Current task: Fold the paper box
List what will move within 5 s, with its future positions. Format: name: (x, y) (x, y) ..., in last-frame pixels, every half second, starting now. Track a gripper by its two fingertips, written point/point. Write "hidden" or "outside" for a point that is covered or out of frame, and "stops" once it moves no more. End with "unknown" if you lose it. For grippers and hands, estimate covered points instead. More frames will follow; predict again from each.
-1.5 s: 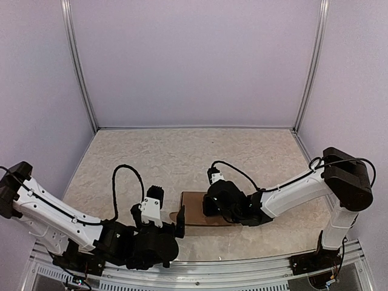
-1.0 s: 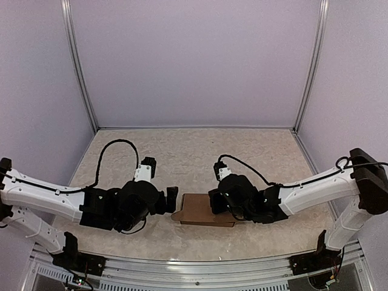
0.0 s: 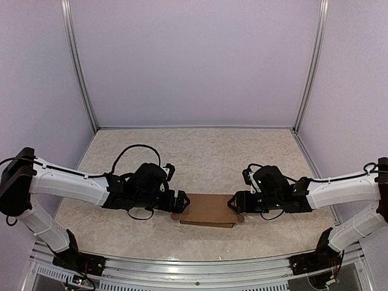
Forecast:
brown cardboard box: (207, 211) (208, 215) (208, 218) (208, 221) (208, 220) (208, 219) (209, 219) (203, 211) (181, 190) (166, 195) (160, 203)
robot's left gripper: (166, 198)/(189, 202) (171, 205)/(192, 206) (169, 214)/(188, 212) (169, 219)/(183, 208) (182, 224)/(190, 210) (188, 222)/(191, 210) (189, 223)/(192, 214) (182, 214)/(183, 205) (159, 194)/(155, 185) (144, 196)/(136, 188) (137, 201)/(128, 193)
robot's right gripper: (229, 203)/(240, 204) (227, 209)/(233, 210) (228, 209)/(229, 209) (228, 208)/(229, 209) (229, 209)/(230, 209) (229, 208)/(230, 209) (230, 209)/(234, 210) (227, 187)/(239, 185) (229, 189)/(238, 162) (216, 210)/(224, 171) (206, 219)/(208, 197)

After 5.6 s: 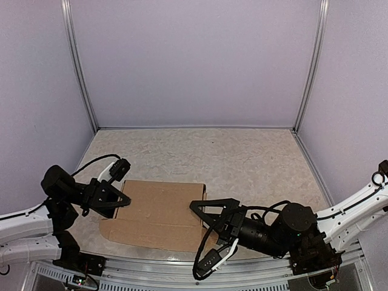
brown cardboard box: (161, 214) (161, 218) (164, 217) (173, 209) (179, 201) (185, 206) (188, 216) stops
robot's left gripper: (138, 209)/(128, 201) (140, 213)/(130, 206) (144, 216)/(132, 209) (122, 197)/(120, 197) (103, 183)/(105, 181) (116, 185)/(125, 188) (140, 189)/(152, 198) (149, 200)/(152, 203) (153, 203)/(153, 203) (152, 205)/(152, 205) (155, 201)/(155, 201)
robot's right gripper: (192, 217)/(192, 205) (192, 214)/(192, 207) (194, 219)/(193, 210) (204, 214)/(204, 197) (208, 216)/(209, 197) (213, 223)/(215, 207) (214, 232)/(215, 220) (214, 233)/(214, 221) (216, 236)/(216, 221) (212, 236)/(213, 220) (212, 231)/(215, 216)

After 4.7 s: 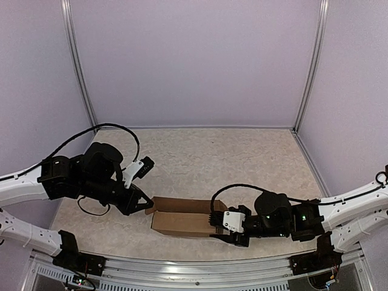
brown cardboard box: (187, 218) (189, 216) (188, 219) (188, 221) (187, 221) (184, 219) (180, 221) (177, 222) (175, 221) (175, 221) (174, 215)
robot's left gripper: (152, 205)/(152, 205) (157, 201)/(157, 201) (159, 207)/(159, 207) (160, 208)/(160, 208) (158, 209)/(158, 209) (154, 204)/(155, 204) (150, 204)/(151, 204) (145, 209)/(145, 209) (142, 211)/(142, 211) (141, 211)/(141, 211) (145, 212)/(145, 212)
robot's right gripper: (211, 234)/(214, 218) (211, 233)/(216, 218) (209, 236)/(216, 224) (207, 235)/(215, 225) (207, 233)/(216, 224) (203, 230)/(212, 221) (200, 230)/(209, 221) (198, 232)/(206, 223) (196, 232)/(205, 223) (197, 230)/(207, 222) (200, 228)/(210, 220)

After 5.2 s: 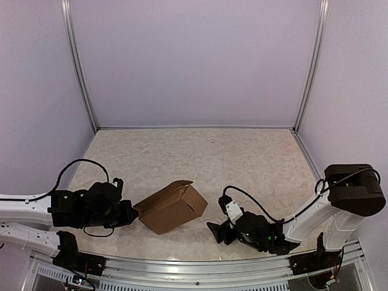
brown cardboard box: (170, 207) (168, 210) (165, 212) (164, 212) (164, 209) (164, 209) (168, 208) (178, 209) (187, 209) (190, 209) (191, 210)
robot's left gripper: (137, 214)/(137, 214) (130, 217)/(130, 217) (132, 213)/(132, 213) (133, 213)/(133, 213) (133, 213)/(133, 213) (132, 212)/(133, 211) (135, 209)/(135, 209) (144, 206)/(145, 206) (154, 205)/(154, 205) (155, 204)/(155, 204) (157, 204)/(157, 204)
robot's right gripper: (207, 225)/(224, 212) (210, 225)/(229, 205) (213, 210)/(221, 195) (195, 215)/(197, 210) (191, 210)/(191, 210) (188, 212)/(188, 212) (191, 211)/(194, 204) (212, 207)/(218, 196) (219, 203)/(227, 192) (215, 198)/(222, 189) (217, 199)/(222, 192)

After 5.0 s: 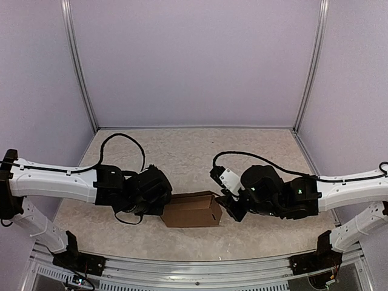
brown cardboard box: (191, 210) (192, 209) (194, 211) (197, 213) (201, 216) (205, 219) (205, 221) (205, 221) (206, 219) (210, 219) (214, 217)
robot's left gripper: (157, 204)/(157, 204) (157, 204)/(158, 204) (159, 202)/(160, 202) (170, 205)/(170, 205) (178, 209)/(179, 209) (176, 211)/(176, 211) (177, 213)/(177, 213) (176, 214)/(176, 214) (178, 212)/(178, 212) (183, 216)/(185, 217) (183, 216)/(185, 217)
robot's right gripper: (216, 199)/(222, 192) (218, 194)/(219, 192) (220, 195)/(220, 195) (230, 205)/(230, 205) (239, 209)/(239, 209) (237, 208)/(237, 208) (238, 213)/(238, 213) (235, 212)/(235, 212) (235, 211)/(235, 211) (238, 209)/(238, 209) (239, 208)/(239, 208)

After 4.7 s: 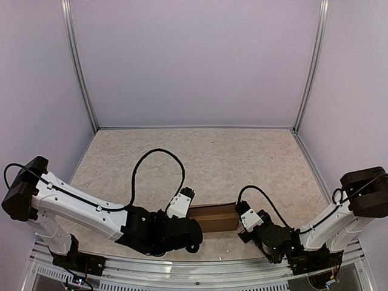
brown cardboard box: (211, 218) (216, 216) (219, 217) (220, 218) stops
robot's left gripper: (182, 216)/(186, 217) (186, 216)/(186, 216) (188, 216)/(188, 216) stops
robot's right gripper: (238, 209)/(238, 209) (242, 206)/(242, 206) (246, 207)/(246, 207) (250, 208)/(250, 208) (247, 209)/(247, 209) (244, 208)/(244, 208) (246, 209)/(246, 209) (246, 209)/(246, 209) (247, 210)/(247, 210) (246, 210)/(246, 210) (242, 212)/(247, 212)

